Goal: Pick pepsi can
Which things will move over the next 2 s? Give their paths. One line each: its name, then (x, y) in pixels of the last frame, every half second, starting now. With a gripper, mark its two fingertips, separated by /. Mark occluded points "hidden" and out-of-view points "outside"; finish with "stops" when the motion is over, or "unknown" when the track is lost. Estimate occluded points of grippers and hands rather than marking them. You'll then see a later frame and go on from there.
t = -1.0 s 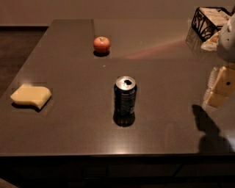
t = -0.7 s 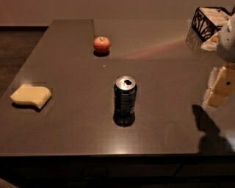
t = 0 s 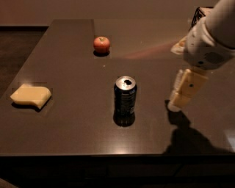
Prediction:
robot gripper: (173, 108)/(173, 50) (155, 110)/(155, 57) (136, 112)/(137, 64) (122, 111)/(123, 72) (117, 103)/(117, 82)

